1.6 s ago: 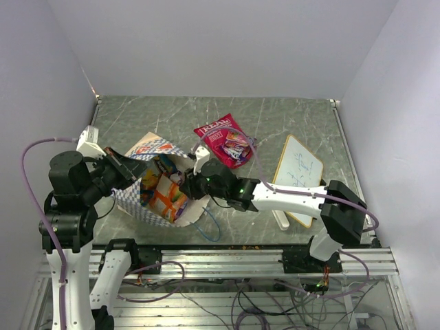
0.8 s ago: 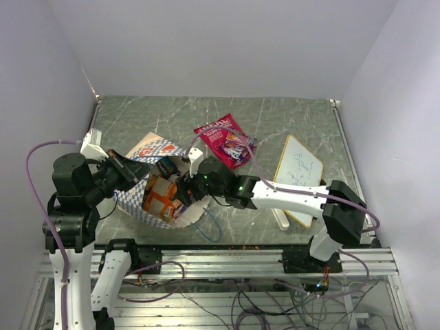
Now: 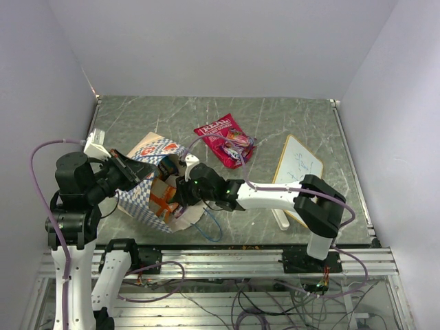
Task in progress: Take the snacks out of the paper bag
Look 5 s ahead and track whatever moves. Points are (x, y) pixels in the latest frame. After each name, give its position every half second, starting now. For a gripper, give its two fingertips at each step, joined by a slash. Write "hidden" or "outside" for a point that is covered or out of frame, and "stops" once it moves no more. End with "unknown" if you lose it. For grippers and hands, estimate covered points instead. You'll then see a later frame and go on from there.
orange snack packet: (160, 199) (178, 190) (199, 181) (236, 143) (228, 124) (232, 123) (234, 128) (225, 140) (222, 143) stops
purple and white snack packet: (173, 201) (172, 197) (173, 194) (177, 193) stops
robot's right gripper: (174, 199)/(179, 196) (177, 189)/(177, 189) (205, 179)/(205, 178) (242, 132)/(243, 132) (231, 111)/(232, 111) (230, 117)/(230, 117) (227, 134)/(228, 135) (228, 153)/(228, 153) (227, 157)/(236, 159) (228, 157)/(251, 153) (213, 162)/(231, 148)

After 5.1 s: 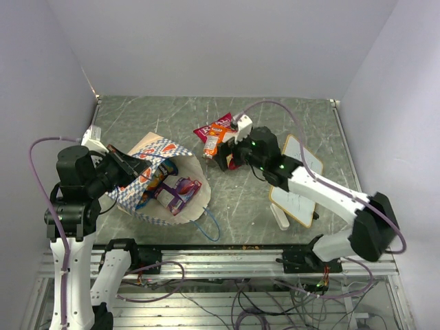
orange snack packet: (221, 144) (221, 147) (226, 144) (233, 144) stops
purple and white snack packet: (177, 193) (177, 193) (177, 193) (177, 193) (177, 193) (177, 193) (177, 193) (177, 193) (184, 189) (204, 179) (225, 145)
small red snack packet: hidden hidden hidden hidden hidden hidden hidden hidden hidden (189, 195) (182, 190)
red REAL crisp bag: (223, 140) (223, 141) (227, 140) (232, 138) stops
purple berry candy packet: hidden (238, 151) (243, 149) (250, 147) hidden hidden (252, 146) stops
robot's right gripper: (214, 156)/(233, 143) (211, 139)/(231, 128) (225, 136)/(246, 129) (231, 133)/(252, 129) (213, 153)/(231, 138) (202, 212)/(195, 186) (190, 211)/(178, 196) (178, 200)/(175, 197) (177, 190)/(177, 189) (209, 178)/(209, 177) (239, 134)/(239, 133)

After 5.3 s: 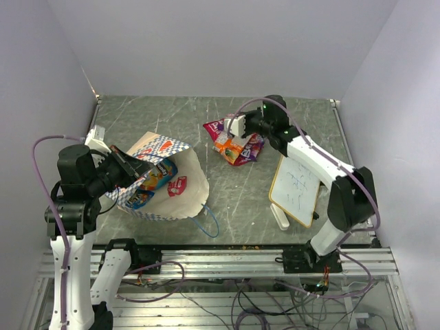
orange snack packet: (233, 143) (232, 144) (229, 146) (221, 153) (218, 156) stops
purple and white snack packet: (236, 125) (237, 124) (239, 132) (233, 139) (230, 143) stops
small red snack packet: (177, 186) (177, 186) (177, 186) (177, 186) (177, 186) (177, 187) (177, 187) hidden (175, 184) (177, 180) (209, 177)
robot's right gripper: (238, 115)/(238, 114) (237, 116)/(237, 115) (242, 143)/(242, 141) (242, 148)/(243, 134) (215, 185)/(217, 167) (201, 200)/(200, 182) (182, 203)/(176, 187) (175, 199)/(171, 187) (171, 192)/(170, 189) (171, 187)/(170, 185) (198, 195)/(197, 195)

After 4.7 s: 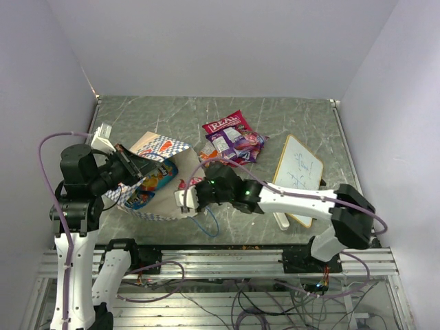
small red snack packet: (190, 184) (227, 171) (244, 169) (247, 173) stops
large blue snack bag: (157, 175) (157, 175) (157, 175) (157, 177) (158, 178) (158, 177) (156, 176) (155, 177) (156, 177) (162, 180) (177, 177)
robot's left gripper: (159, 163)/(159, 163) (160, 161)/(160, 161) (161, 162)/(161, 162) (168, 177)/(168, 177) (169, 188)/(169, 188) (167, 177)/(167, 177) (167, 175)/(167, 175) (168, 181)/(168, 181) (162, 180)/(162, 180) (150, 176)/(150, 176) (146, 169)/(146, 169)
robot's right gripper: (183, 193)/(183, 192) (220, 170)/(220, 169) (242, 167)/(242, 167) (238, 169)/(239, 168) (225, 169)/(228, 159) (185, 202)/(181, 186) (164, 194)/(157, 177) (161, 187)/(155, 176) (157, 179)/(156, 178) (165, 181)/(165, 180) (179, 186)/(179, 185)

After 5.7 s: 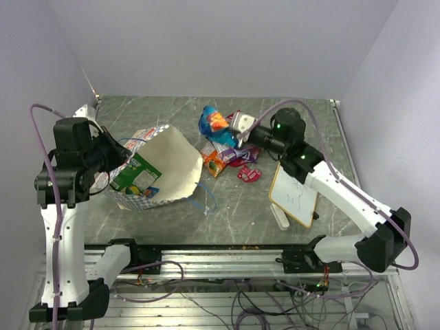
blue checkered paper bag: (151, 168) (150, 166) (151, 166) (153, 170) (156, 174) (160, 177) (160, 179) (160, 179) (158, 177) (155, 175) (154, 175)
orange snack packet: (218, 156) (218, 156) (214, 160) (213, 163) stops
purple and white snack packet: (230, 143) (229, 144) (223, 150) (219, 153) stops
large blue snack bag: (217, 127) (233, 123) (232, 130) (229, 139) (227, 143) stops
green snack packet: (135, 175) (135, 174) (135, 174) (138, 178) hidden hidden hidden hidden hidden (142, 180) (140, 178)
robot's left gripper: (130, 152)/(130, 152) (125, 144)/(125, 144) (126, 146)/(126, 146) (136, 149)/(136, 149) (162, 171)/(162, 171) (158, 189)/(158, 189) (160, 194)/(160, 194) (159, 187)/(159, 187) (160, 172)/(160, 172) (162, 172)/(162, 172) (158, 177)/(158, 177)
robot's right gripper: (223, 125)/(224, 124) (235, 112)/(235, 111) (227, 129)/(227, 129) (223, 149)/(228, 138) (221, 150)/(227, 128) (181, 209)/(176, 189) (170, 193)/(165, 177) (161, 186)/(166, 167) (148, 188)/(160, 170) (141, 183)/(154, 167) (146, 174)/(147, 174)

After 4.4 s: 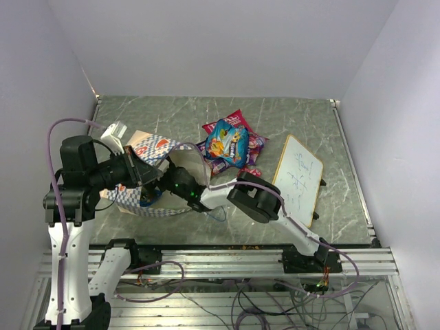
green snack packet: (143, 181) (141, 178) (144, 178) (144, 181) (142, 181) hidden hidden (144, 179) (146, 176) (147, 177) (152, 179)
robot's left gripper: (162, 172)/(162, 172) (160, 175)/(160, 175) (150, 181)/(150, 181) (155, 176)/(155, 176) (162, 169)/(162, 169) (160, 175)/(160, 175) (154, 179)/(154, 179) (152, 179)/(152, 179) (154, 178)/(154, 178) (152, 179)/(152, 179) (153, 182)/(153, 182)
robot's right gripper: (142, 183)/(156, 166) (144, 176)/(145, 176) (162, 166)/(162, 166) (153, 183)/(157, 174) (133, 189)/(144, 168) (137, 174)/(143, 167) (153, 170)/(153, 170) (161, 180)/(161, 179) (144, 176)/(146, 170) (158, 182)/(159, 177) (177, 197)/(179, 182)

